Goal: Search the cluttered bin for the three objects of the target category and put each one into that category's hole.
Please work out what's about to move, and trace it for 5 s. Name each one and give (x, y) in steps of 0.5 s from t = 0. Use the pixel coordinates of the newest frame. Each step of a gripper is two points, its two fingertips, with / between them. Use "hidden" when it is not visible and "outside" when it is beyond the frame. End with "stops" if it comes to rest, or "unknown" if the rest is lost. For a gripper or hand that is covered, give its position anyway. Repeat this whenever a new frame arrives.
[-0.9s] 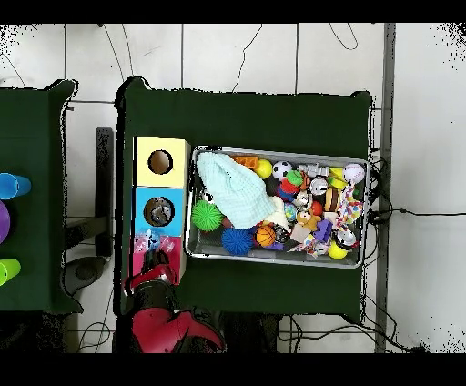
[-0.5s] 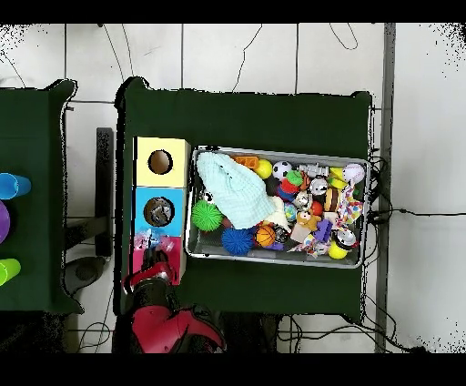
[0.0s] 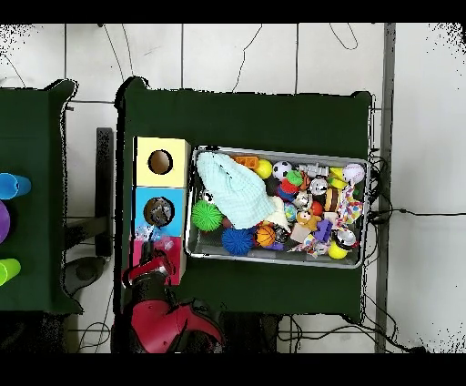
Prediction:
clear crumpled plastic wrapper: (151, 236) (153, 233) (155, 230) (157, 228) (158, 224) (159, 219) (159, 217) (159, 216) (157, 213) stops
gripper: (152, 241)/(152, 241) (152, 238)/(152, 238) (156, 237)/(156, 237) (159, 236)/(159, 236) (160, 232)/(160, 232) (162, 225)/(162, 225) (161, 224)/(161, 224) (161, 224)/(161, 224) (161, 223)/(161, 223) stops

